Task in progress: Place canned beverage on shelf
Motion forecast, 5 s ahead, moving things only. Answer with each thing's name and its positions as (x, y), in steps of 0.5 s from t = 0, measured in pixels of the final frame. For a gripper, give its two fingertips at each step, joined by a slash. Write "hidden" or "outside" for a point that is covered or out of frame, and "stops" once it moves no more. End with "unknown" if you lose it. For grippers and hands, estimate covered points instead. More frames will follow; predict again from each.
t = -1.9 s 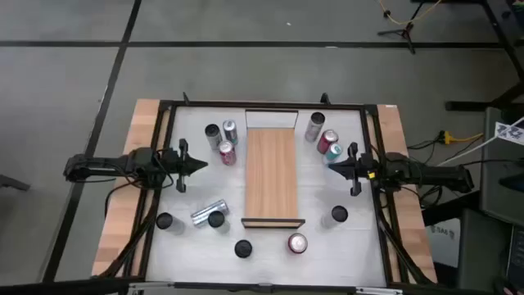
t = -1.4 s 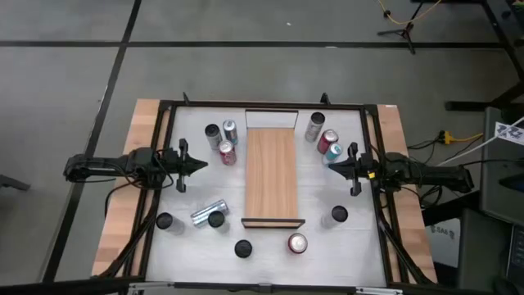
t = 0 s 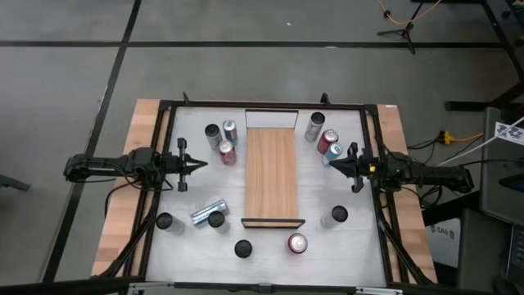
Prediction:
robot's right gripper: (330, 162)/(330, 162) (343, 152)/(343, 150) (347, 155)/(343, 144) (359, 148)/(353, 136) (341, 137)/(342, 124) (323, 122)/(331, 109) (305, 104)/(315, 95) (313, 104)/(323, 95) (310, 107)/(321, 101) (313, 107)/(326, 106) (316, 110)/(329, 109)

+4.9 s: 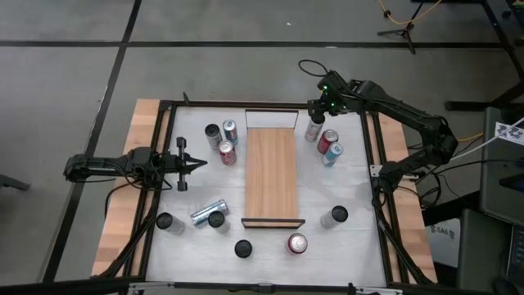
robot's right gripper: (316, 110)/(329, 109) (316, 110)/(329, 109) (316, 110)/(329, 109) (310, 107)/(329, 106) (308, 105)/(327, 108) (310, 107)/(328, 111) (306, 114)/(325, 117) (308, 117)/(328, 120) stops

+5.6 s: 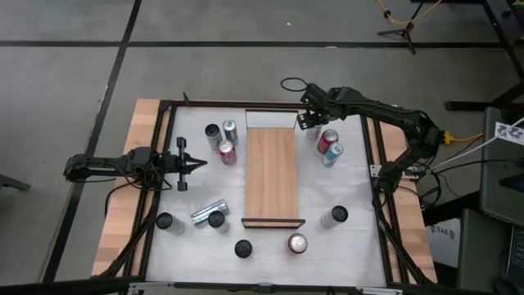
silver can with black lid: (315, 127) (315, 126) (312, 127) (305, 129) (301, 130) (297, 132) (292, 134) (289, 140) stops
robot's right gripper: (309, 122)/(322, 119) (308, 124)/(320, 119) (307, 128)/(317, 121) (302, 129)/(311, 120) (302, 126)/(309, 117) (295, 127)/(302, 117) (292, 134)/(296, 122) (289, 141)/(292, 128) (287, 145)/(289, 133) stops

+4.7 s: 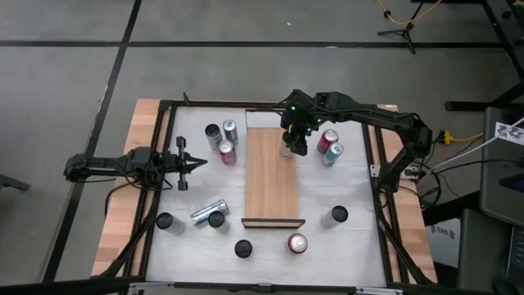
robot's right gripper: (287, 145)/(288, 132) (285, 147)/(288, 130) (285, 147)/(287, 129) (286, 146)/(289, 127) (286, 145)/(289, 127) (286, 148)/(288, 129) (284, 145)/(287, 125) (283, 133)/(287, 111) (283, 136)/(288, 114) (286, 166)/(289, 142) (289, 186)/(290, 163)

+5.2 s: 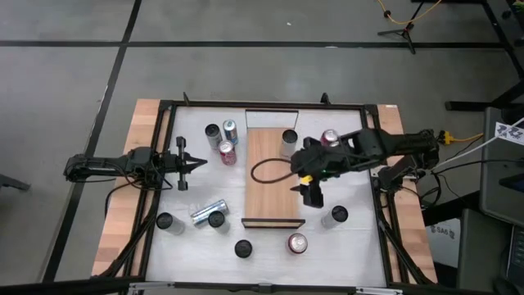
silver can with black lid: (287, 144) (287, 144) (287, 144) (287, 144) (287, 144) (287, 144) (287, 143) (287, 136) (287, 129) stops
robot's right gripper: (291, 188)/(292, 169) (298, 178)/(299, 173) (307, 167)/(307, 166) (300, 165)/(300, 165) (288, 168)/(288, 168) (285, 169)/(285, 169) (286, 160)/(286, 160) (285, 147)/(285, 147) (288, 138)/(288, 138) (286, 141)/(286, 141) (288, 143)/(288, 143)

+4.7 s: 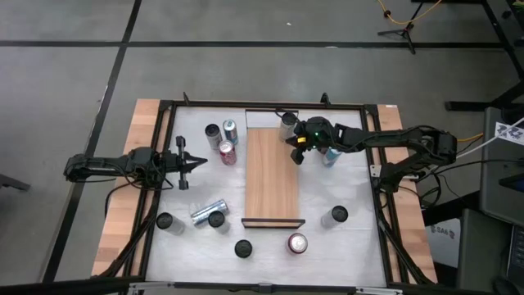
robot's left gripper: (208, 161)/(208, 161) (208, 161)/(208, 161) (200, 152)/(200, 152) (185, 132)/(185, 132) (179, 129)/(179, 129) (172, 126)/(173, 127) (174, 119)/(176, 130) (183, 122)/(184, 133) (183, 123)/(185, 135) (181, 122)/(181, 136) (176, 113)/(175, 123)
robot's right gripper: (286, 141)/(286, 141) (292, 144)/(292, 144) (297, 147)/(297, 147) (297, 140)/(297, 140) stops

